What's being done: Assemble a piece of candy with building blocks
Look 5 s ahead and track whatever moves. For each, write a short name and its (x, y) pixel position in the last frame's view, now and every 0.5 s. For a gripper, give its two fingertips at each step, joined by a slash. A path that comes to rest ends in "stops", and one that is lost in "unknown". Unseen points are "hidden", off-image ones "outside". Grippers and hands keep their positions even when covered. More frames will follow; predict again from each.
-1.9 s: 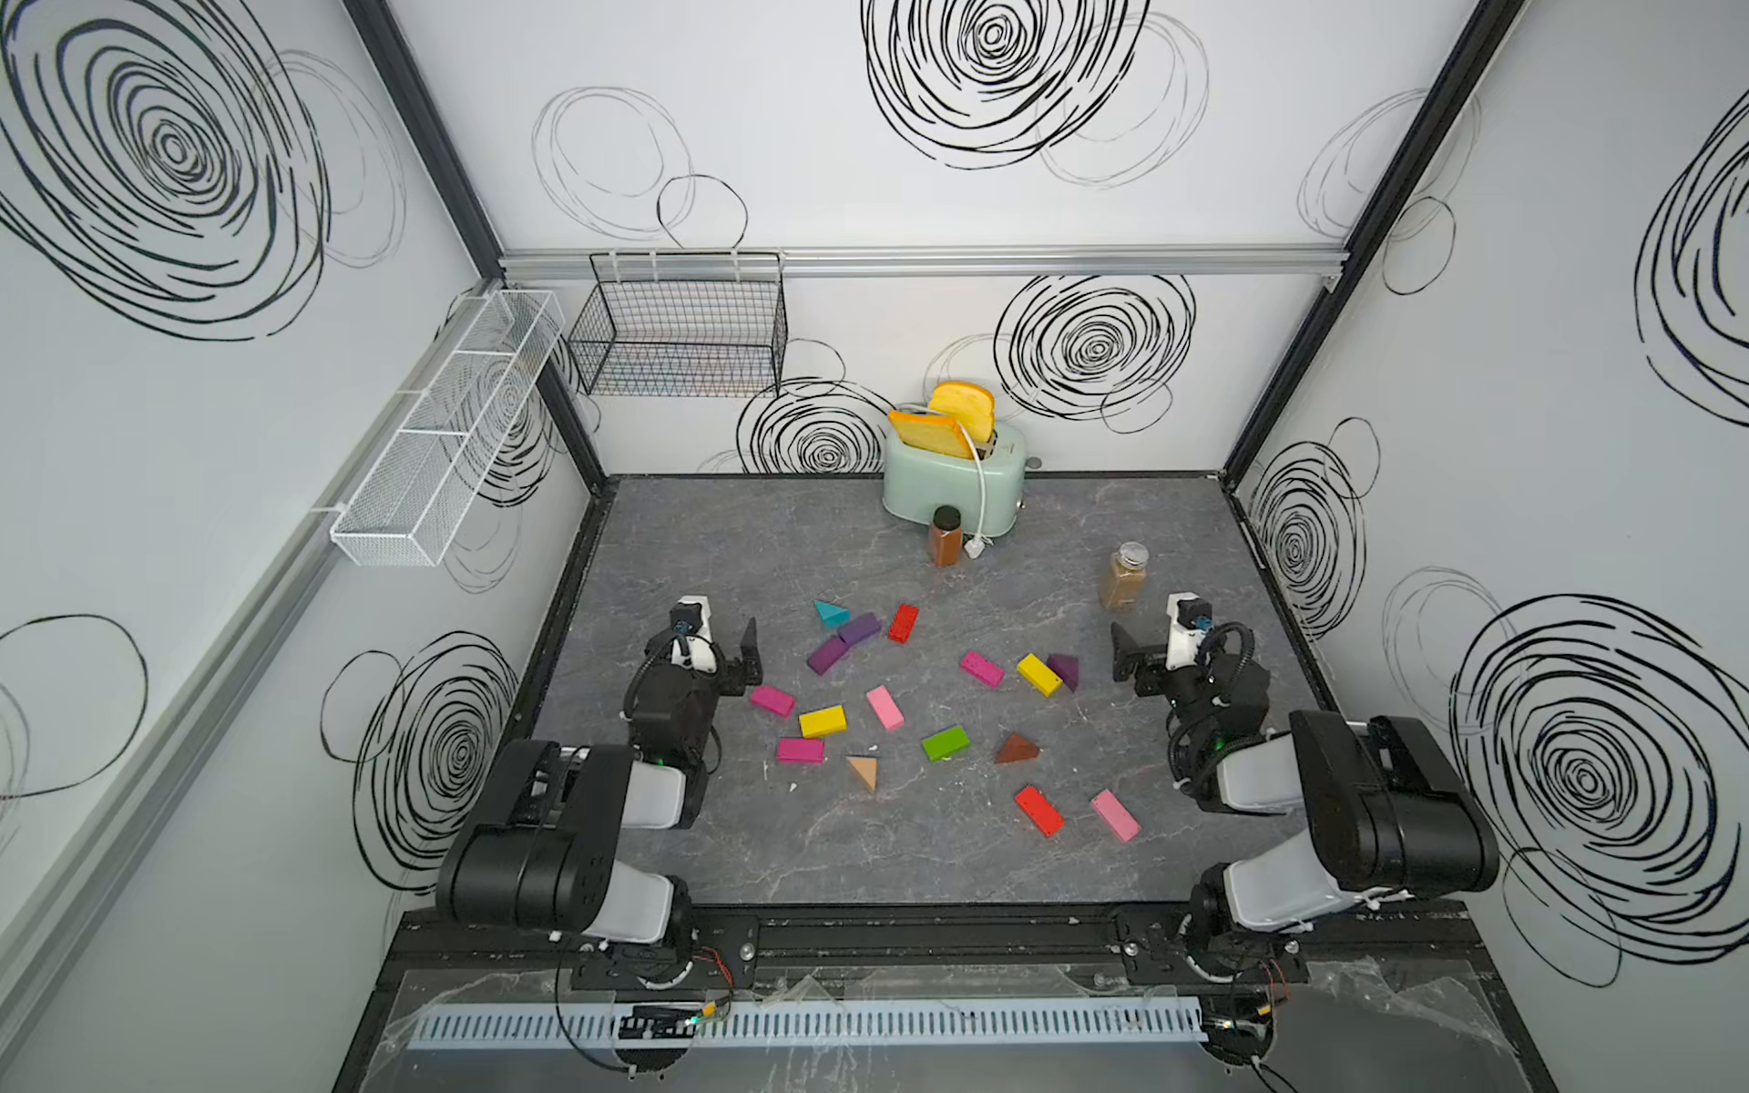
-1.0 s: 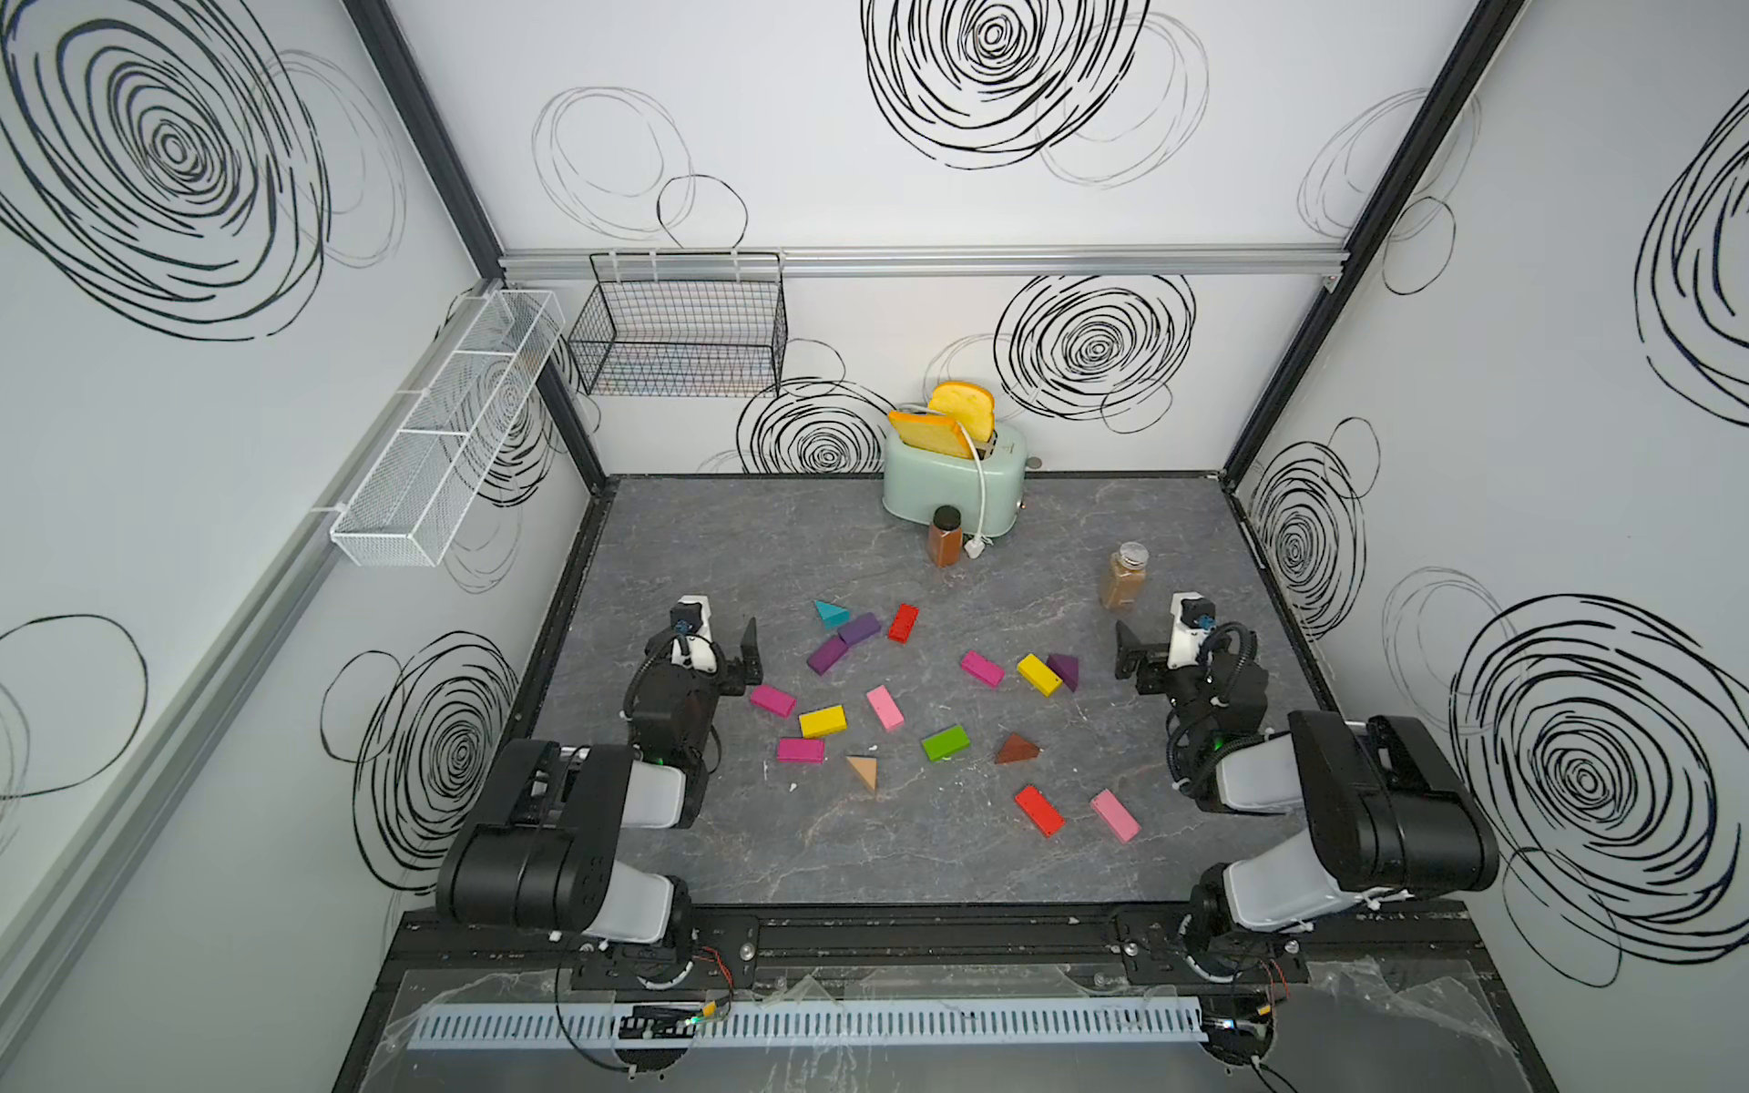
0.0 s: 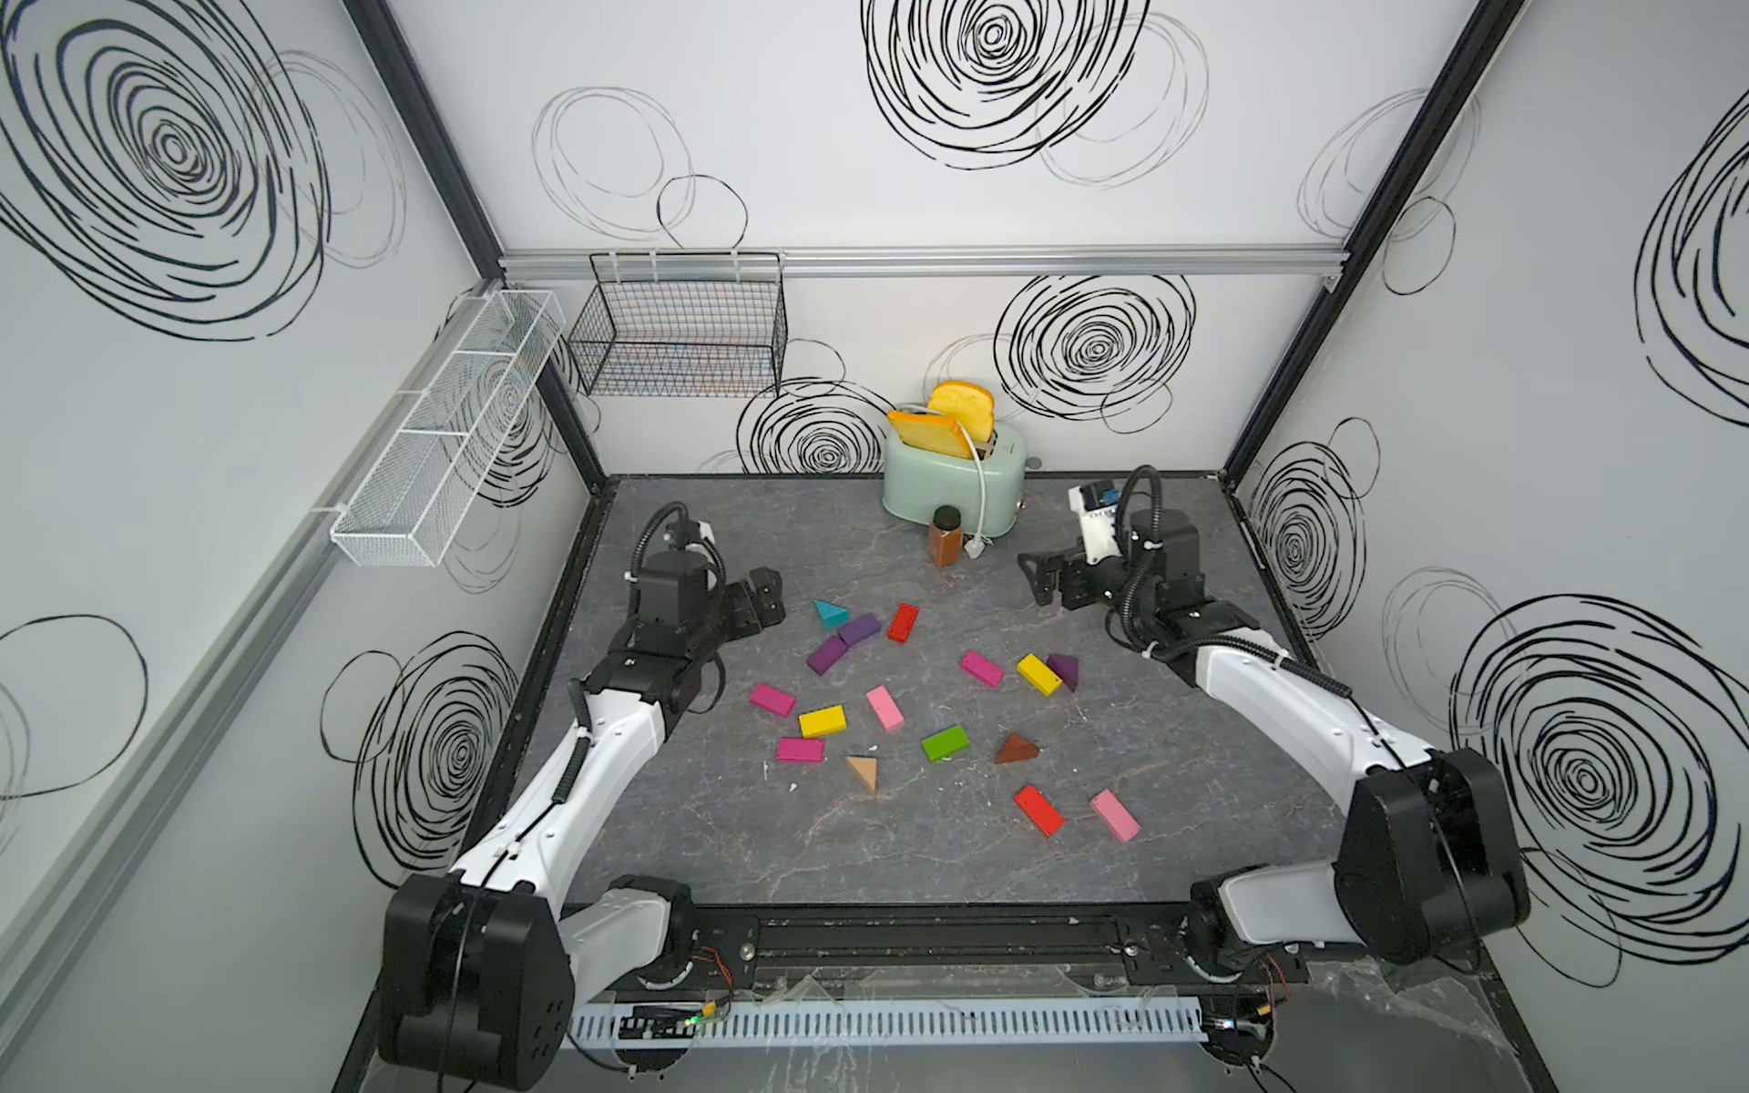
left gripper: (743, 579)/(776, 574) (774, 643)/(810, 656) (774, 662)/(813, 679) (773, 669)/(814, 689) (770, 668)/(810, 685) (766, 666)/(808, 683) (762, 665)/(807, 681) (757, 671)/(803, 684) stops
right gripper: (1019, 557)/(1060, 557) (886, 593)/(919, 604) (857, 620)/(889, 631) (839, 639)/(874, 648) (847, 653)/(884, 655) (857, 662)/(894, 663) (869, 665)/(901, 668) (850, 654)/(884, 657) (821, 654)/(861, 656) stops

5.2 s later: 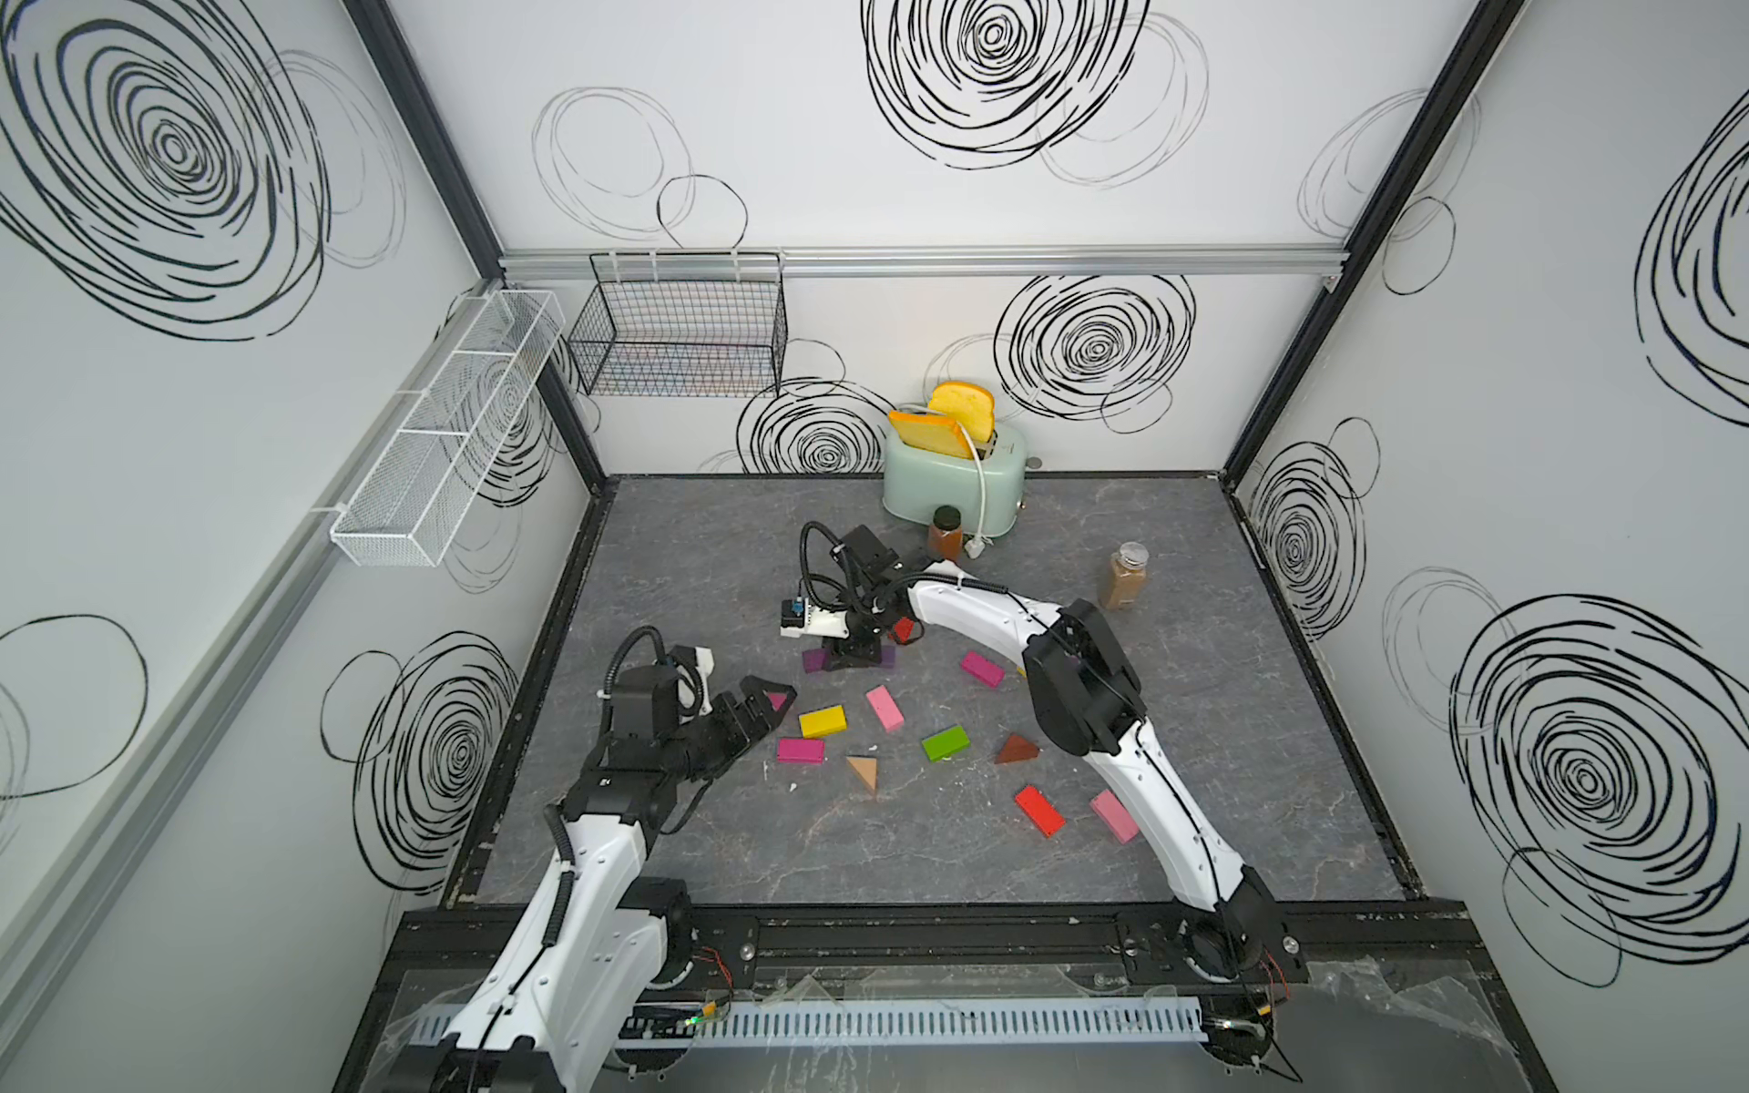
right gripper: (828, 664)/(866, 661) (828, 664)/(866, 661) (831, 661)/(869, 659) (838, 659)/(876, 656) (842, 659)/(880, 659) (847, 664)/(888, 664) (855, 667)/(894, 667) (875, 710)/(907, 721) (876, 718)/(909, 734) (879, 712)/(911, 728) (892, 710)/(923, 727)

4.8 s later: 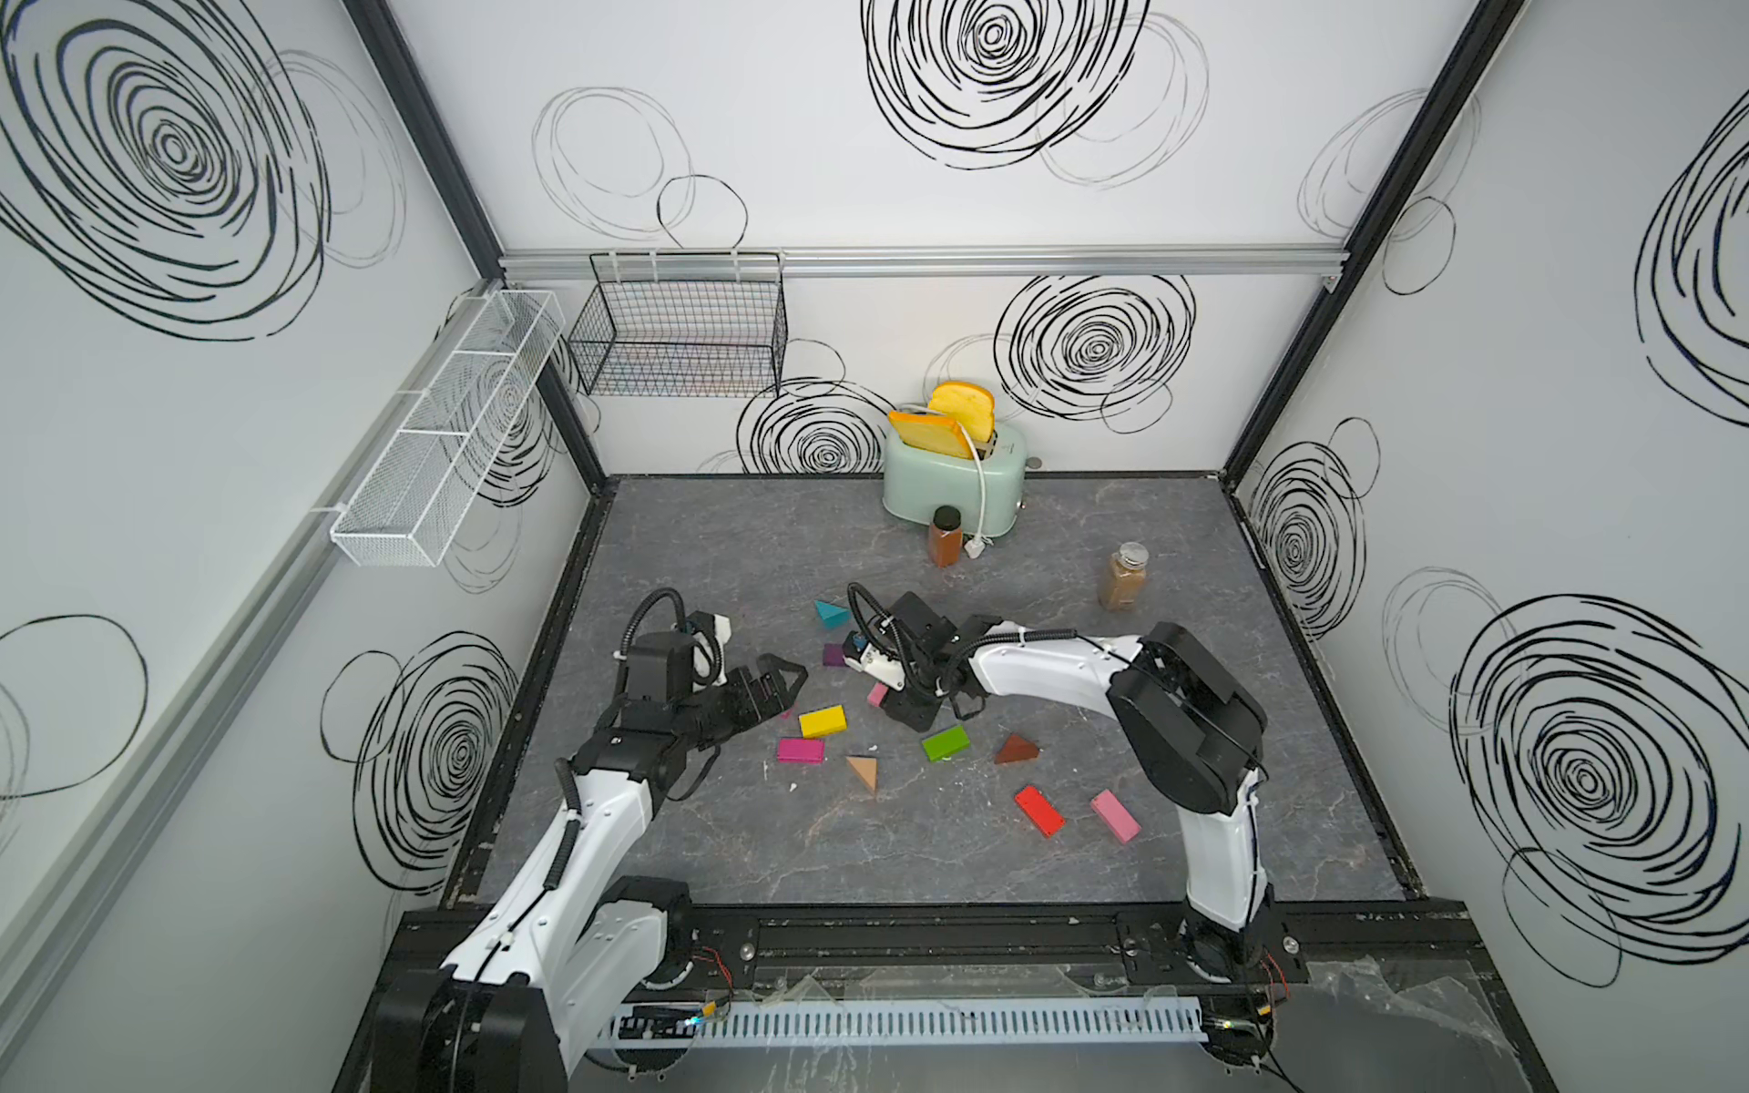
left gripper: (762, 656)/(809, 669) (762, 656)/(809, 669) (762, 656)/(809, 669) (762, 656)/(809, 669) (762, 656)/(809, 669) (778, 659)/(817, 676) (825, 675)/(836, 713) (842, 700)/(847, 735) stops
right gripper: (885, 710)/(915, 727) (901, 710)/(934, 727) (901, 709)/(933, 725) (896, 707)/(928, 724) (891, 702)/(920, 724) (897, 709)/(923, 735) (915, 694)/(943, 724) (935, 694)/(967, 724) (943, 689)/(976, 719) (960, 683)/(991, 713) (974, 677)/(1004, 707)

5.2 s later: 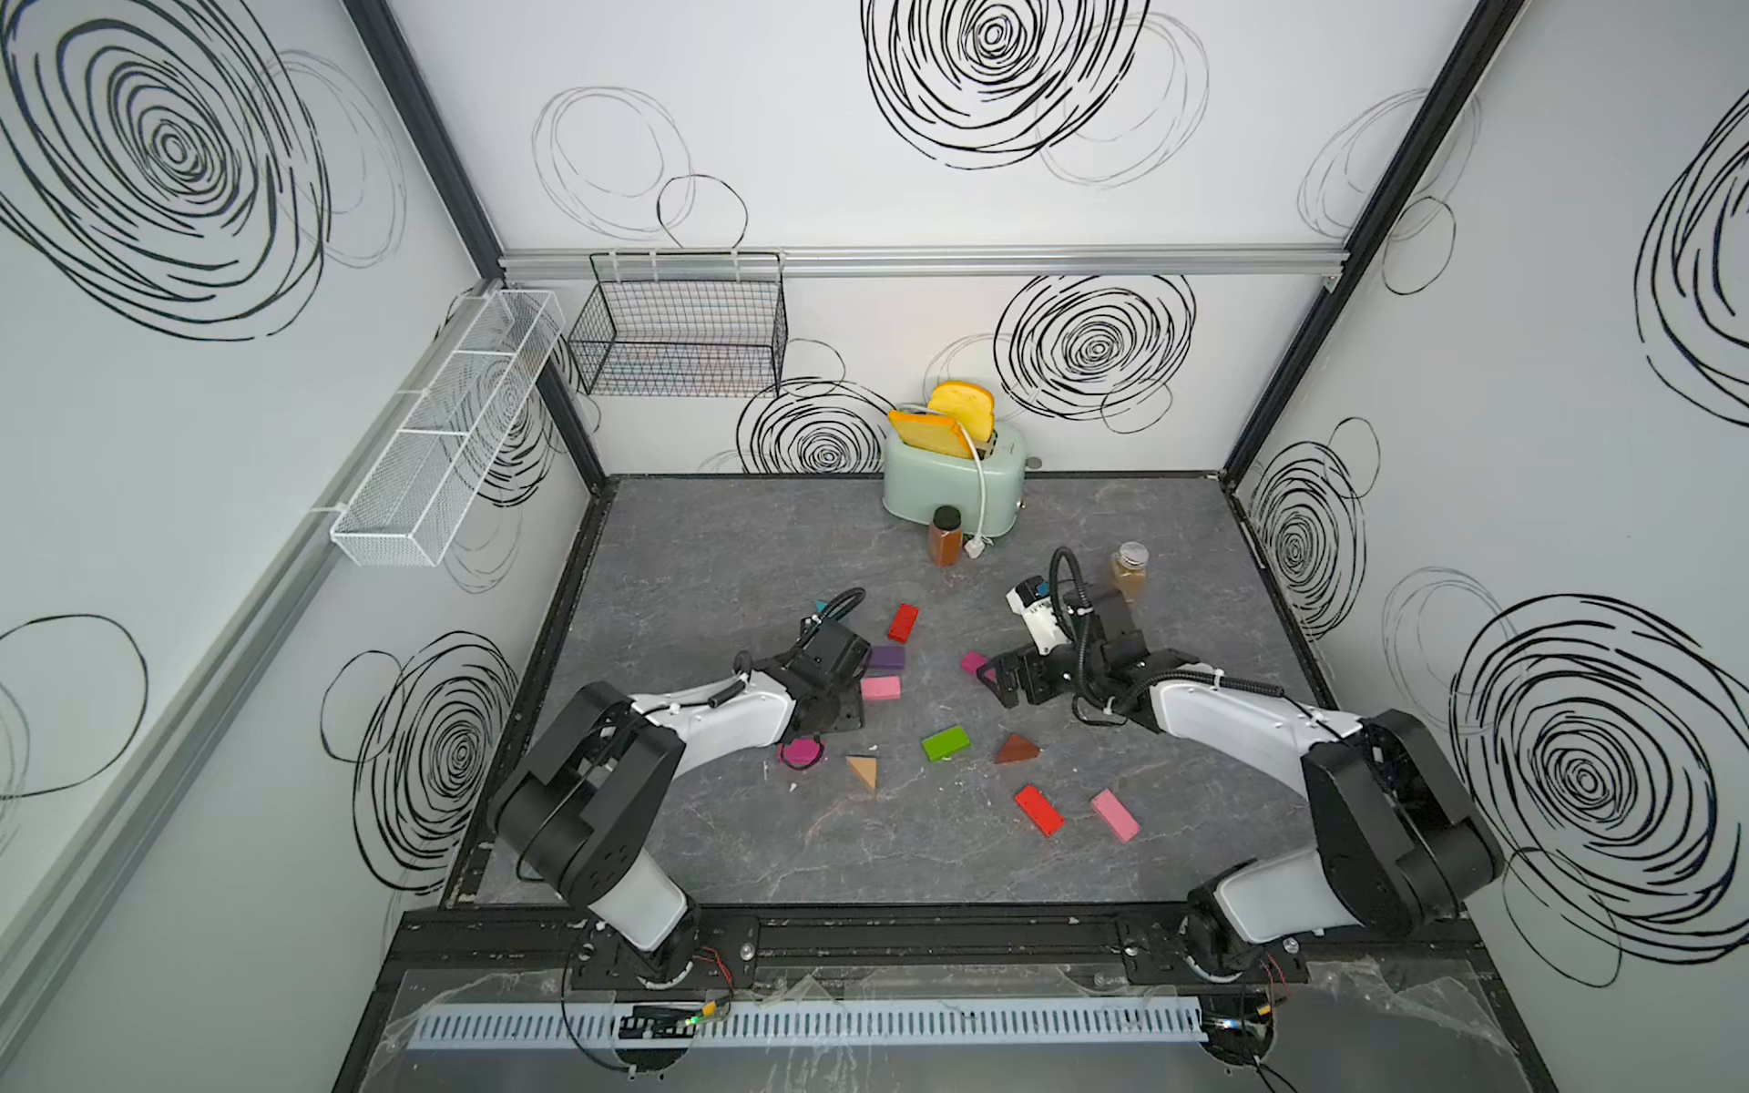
left gripper: (855, 697)/(858, 721) (852, 684)/(855, 708) (850, 678)/(853, 702) (858, 678)/(861, 702) (864, 678)/(866, 702) (858, 676)/(861, 712) (831, 709)/(833, 749) (834, 726)/(836, 762) (841, 733)/(841, 760) (864, 711)/(864, 736) (871, 698)/(871, 723)
right gripper: (978, 675)/(1008, 705) (978, 675)/(1008, 705) (978, 675)/(1008, 705) (978, 675)/(1008, 705) (978, 675)/(1008, 705) (969, 684)/(1000, 714) (936, 715)/(971, 745) (938, 712)/(972, 743) (953, 695)/(986, 727) stops

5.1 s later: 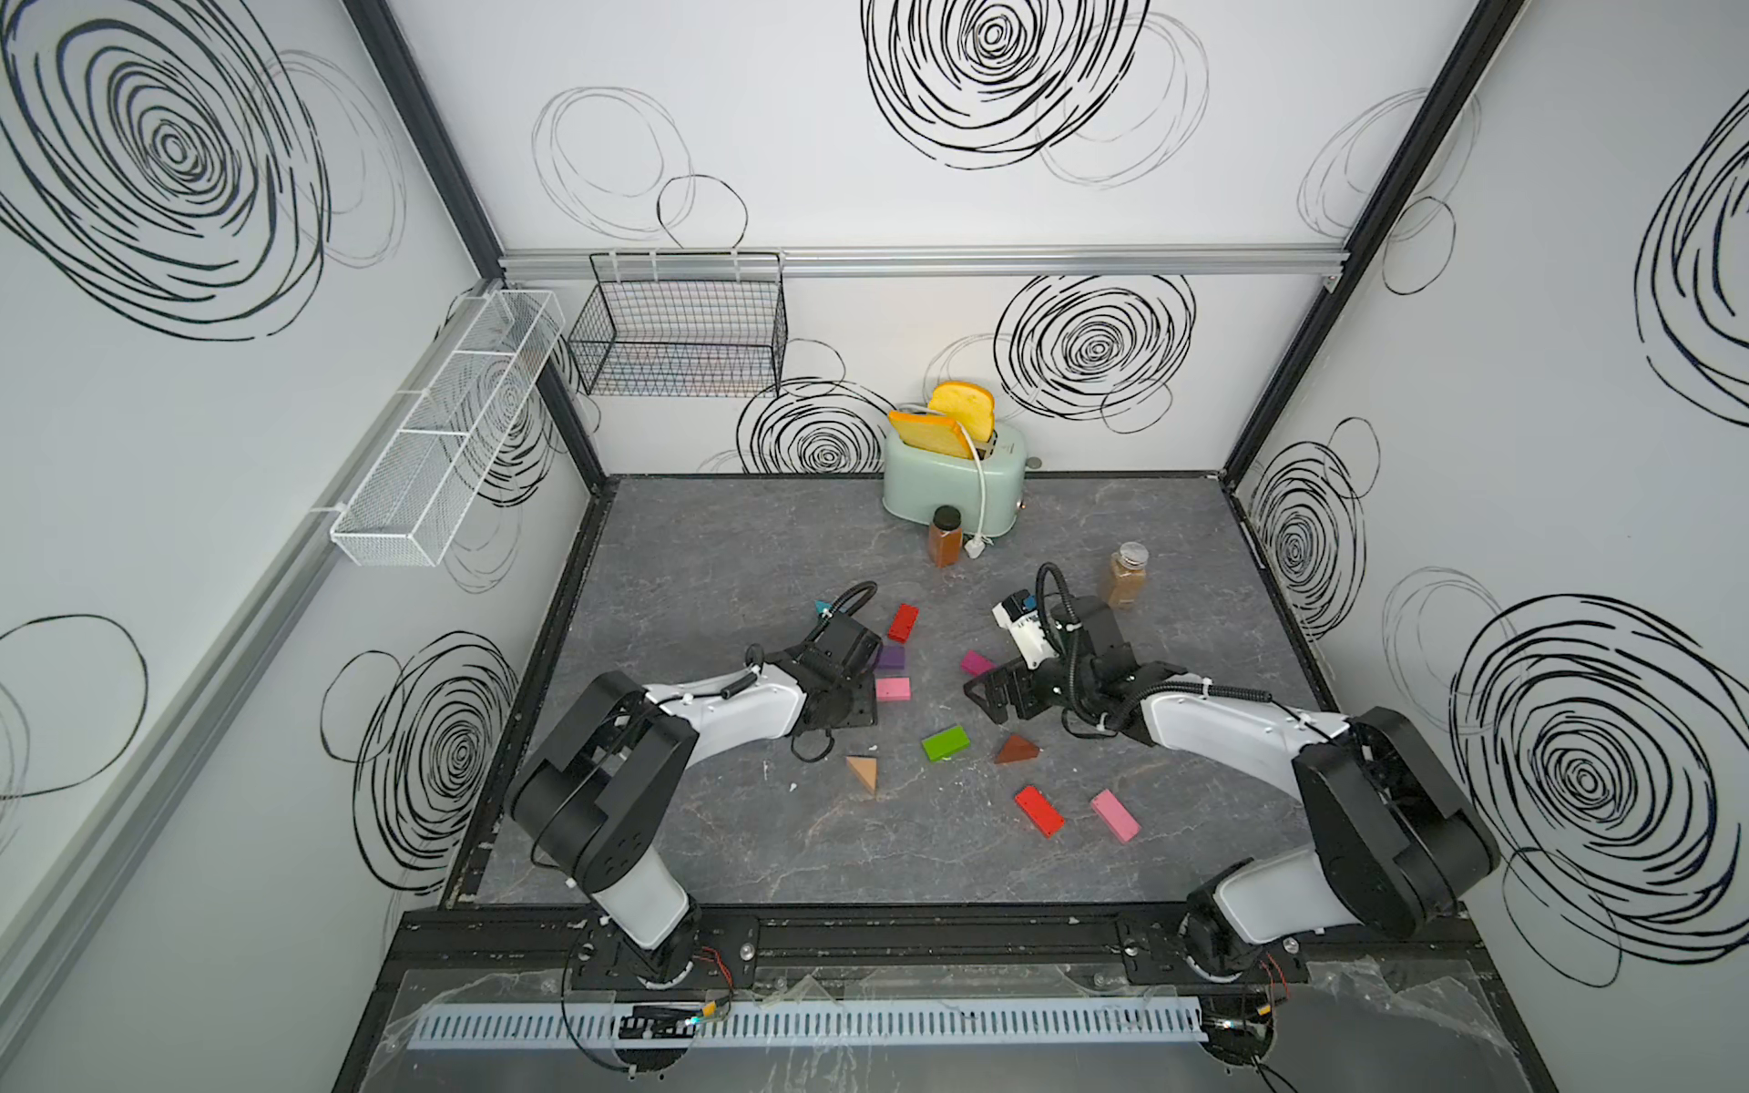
green rectangular block: (946, 743) (946, 743) (946, 743) hidden hidden hidden hidden hidden hidden hidden (902, 708)
left gripper: (872, 697)/(872, 721) (872, 689)/(872, 719) (861, 669)/(864, 702) (825, 675)/(831, 713) (806, 659)/(823, 691) stops
right gripper: (965, 689)/(997, 721) (965, 689)/(997, 721) (962, 708)/(997, 741) (921, 749)/(954, 776) (921, 751)/(948, 776) (918, 754)/(940, 776) (908, 744)/(925, 764) (890, 724)/(906, 746) (883, 714)/(898, 737) (885, 715)/(905, 742) (912, 740)/(938, 768)

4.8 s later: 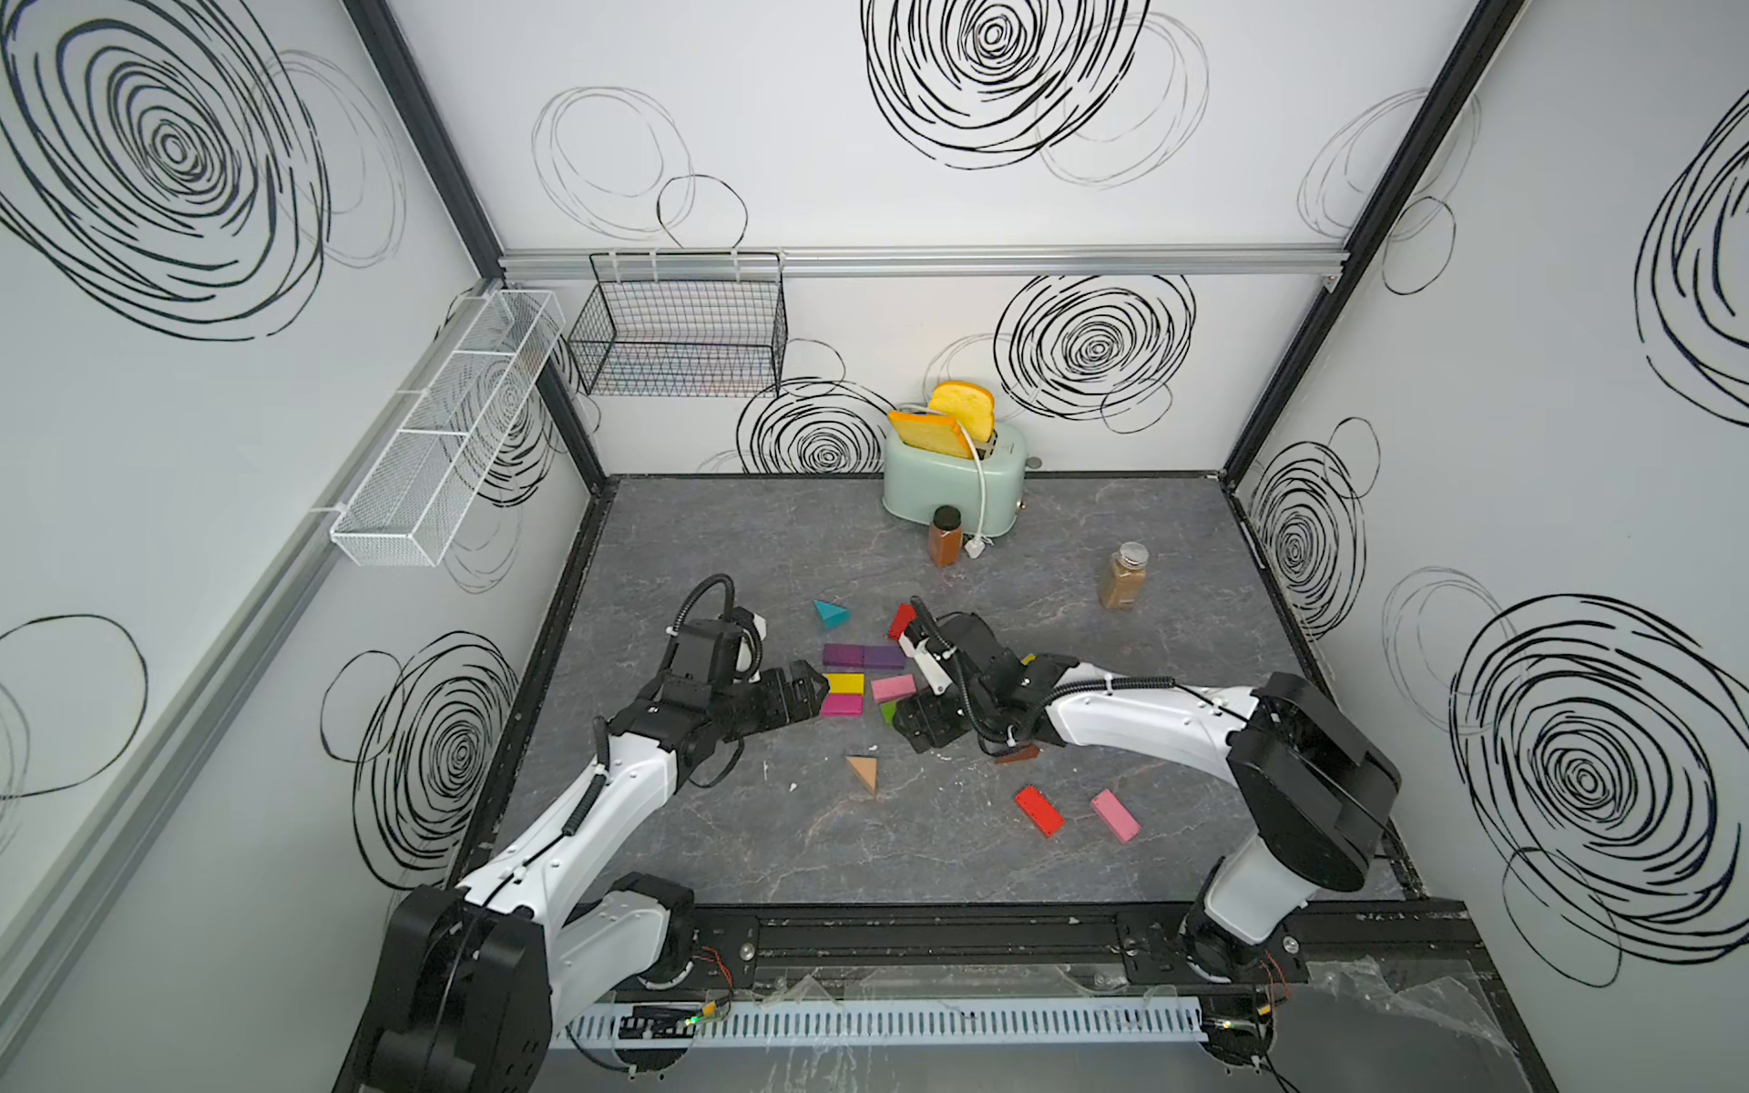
left gripper: (803, 661)/(828, 686) (803, 661)/(828, 686) (803, 661)/(828, 685) (800, 659)/(825, 683) (799, 659)/(825, 681) (795, 657)/(832, 672) (770, 645)/(819, 653) (761, 644)/(812, 652) stops
right gripper: (894, 721)/(918, 751) (918, 740)/(947, 768) (909, 720)/(941, 750) (900, 720)/(930, 749) (890, 729)/(918, 757) (894, 706)/(924, 740) (898, 678)/(928, 722) (892, 659)/(917, 704) (887, 640)/(907, 687) stops

